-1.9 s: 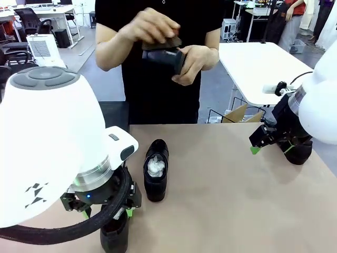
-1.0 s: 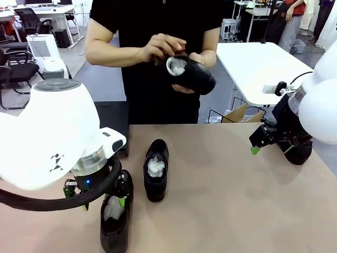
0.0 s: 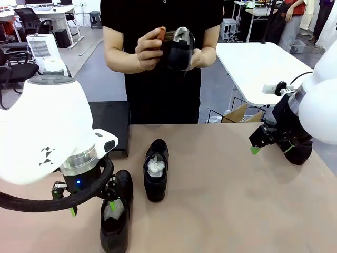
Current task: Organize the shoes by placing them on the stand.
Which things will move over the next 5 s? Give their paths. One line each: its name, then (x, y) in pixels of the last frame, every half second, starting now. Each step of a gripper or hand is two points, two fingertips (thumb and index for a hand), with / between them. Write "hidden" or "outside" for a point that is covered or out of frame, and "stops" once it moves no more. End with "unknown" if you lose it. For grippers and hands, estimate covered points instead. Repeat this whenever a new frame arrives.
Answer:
black leather shoe: (116, 212) (116, 212) (116, 212) (116, 212) (117, 210) (104, 198) (56, 174) (61, 165) (75, 118) (78, 120) (85, 101)
black leather shoe with buckle: (181, 50) (181, 46) (192, 53) (202, 57) (205, 55) (203, 57) (196, 63) (191, 85) (190, 116) (190, 158) (185, 168)
wooden shoe brush: (164, 45) (160, 55) hidden hidden (136, 110) (136, 110) hidden hidden hidden hidden hidden
hand on the left: (156, 37)/(161, 30) (153, 45)/(155, 43) (135, 87)/(133, 89) (123, 120)/(119, 125) (134, 117)/(133, 120) (132, 116)/(129, 120) (119, 118)/(115, 125) stops
hand on the right: (195, 52)/(179, 69) (191, 56)/(182, 67) (207, 53)/(184, 63) (220, 52)/(186, 59) (223, 53)/(189, 57) (221, 54)/(187, 58) (213, 59)/(180, 65) (206, 77)/(174, 90) (197, 94)/(198, 119) (195, 145)/(205, 163) (190, 157)/(201, 174)
robot's left gripper: (113, 208)/(78, 212) (119, 213)/(85, 217) (119, 216)/(88, 220) (107, 218)/(92, 220) (107, 222)/(105, 222) (100, 206)/(99, 206) (32, 180)/(30, 181) (42, 180)/(40, 180) (64, 127)/(62, 127) (66, 129)/(64, 130) (73, 110)/(72, 110)
robot's right gripper: (282, 151)/(255, 151) (282, 151)/(255, 151) (282, 151)/(255, 151) (282, 151)/(255, 151) (282, 151)/(255, 151) (282, 151)/(255, 151) (283, 151)/(255, 151) (283, 151)/(255, 151) (283, 151)/(255, 151) (283, 151)/(255, 151) (325, 144)/(295, 142)

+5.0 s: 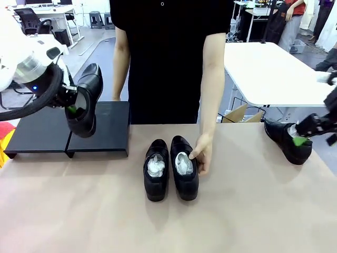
black leather shoe: (85, 101) (94, 107) (95, 112) (85, 118) (85, 117) (87, 120) stops
wooden shoe brush: hidden hidden hidden (132, 119) (140, 117) hidden hidden hidden hidden hidden hidden
hand on the left: (120, 118)/(116, 124) (120, 118)/(117, 124) (123, 119)/(120, 125) (131, 120)/(127, 125) (138, 123)/(134, 125) outside outside outside outside outside outside
hand on the right: (190, 157)/(201, 174) (199, 158)/(207, 176) (204, 138)/(209, 149) (215, 112)/(218, 114) (212, 121)/(215, 125) (202, 122)/(205, 127) (200, 122)/(203, 127) stops
robot's left gripper: (73, 110)/(72, 110) (88, 112)/(86, 112) (88, 118)/(87, 118) (74, 125)/(73, 126) (75, 124)/(74, 124) (81, 121)/(69, 122) (78, 111)/(54, 113) (76, 112)/(51, 114) (73, 96)/(47, 98) (83, 108)/(55, 107) (84, 125)/(58, 123)

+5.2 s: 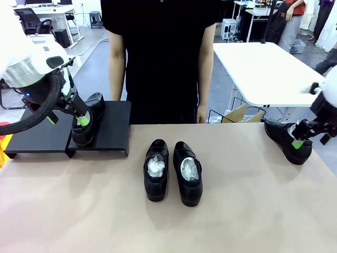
black leather shoe: (289, 141) (289, 141) (289, 141) (289, 141) (289, 141) (289, 141) (297, 142) (306, 143) (308, 146) (289, 158) (260, 187)
robot's right gripper: (322, 145)/(297, 146) (309, 137)/(287, 141) (300, 133)/(280, 137) (291, 137)/(272, 141) (289, 141)/(277, 144) (286, 144)/(283, 145) (287, 145)/(286, 145) (305, 139)/(304, 139) (308, 146)/(306, 146) (281, 161)/(279, 161) (252, 189)/(251, 189)

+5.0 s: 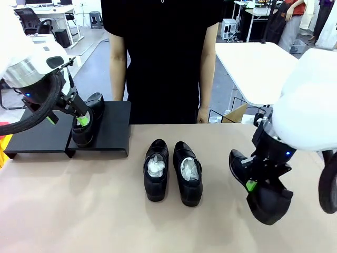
black leather shoe: (260, 187) (251, 198) (242, 210) stops
robot's left gripper: (84, 123)/(58, 120) (84, 123)/(58, 120) (84, 123)/(58, 120) (84, 123)/(58, 120) (84, 123)/(58, 120) (84, 123)/(58, 120) (84, 123)/(58, 120) (86, 126)/(59, 123) (90, 144)/(57, 140) (123, 164)/(89, 157) (171, 196)/(133, 189)
robot's right gripper: (252, 189)/(251, 189) (243, 200)/(242, 200) (242, 206)/(235, 205) (249, 202)/(227, 199) (257, 201)/(227, 198) (257, 201)/(227, 198) (279, 181)/(249, 180) (332, 159)/(301, 151) stops

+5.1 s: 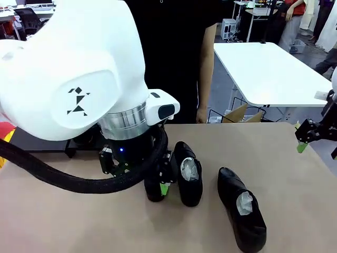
robot's left gripper: (166, 192)/(129, 185) (231, 208)/(191, 206) (248, 201)/(210, 202) (254, 214)/(218, 211) (259, 215)/(224, 215) (252, 216)/(220, 218) (248, 218)/(225, 220) (241, 221)/(234, 221) (238, 222)/(237, 222) stops

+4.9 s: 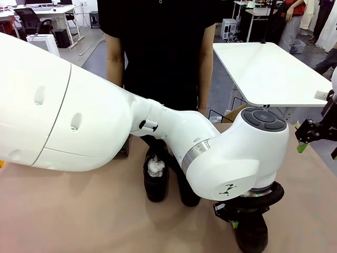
black leather shoe: (244, 211) (250, 199) (211, 154) (209, 148) (164, 110) (159, 111) (147, 111) (133, 110) (120, 109) (118, 113) (116, 116)
robot's left gripper: (239, 223)/(238, 223) (242, 209)/(241, 209) (205, 167)/(203, 168) (203, 167)/(202, 167) (154, 118)/(153, 118) (147, 120)/(146, 120) (131, 111)/(130, 111) (116, 114)/(115, 114) (108, 117)/(107, 117) (106, 122)/(105, 122) (107, 125)/(106, 125)

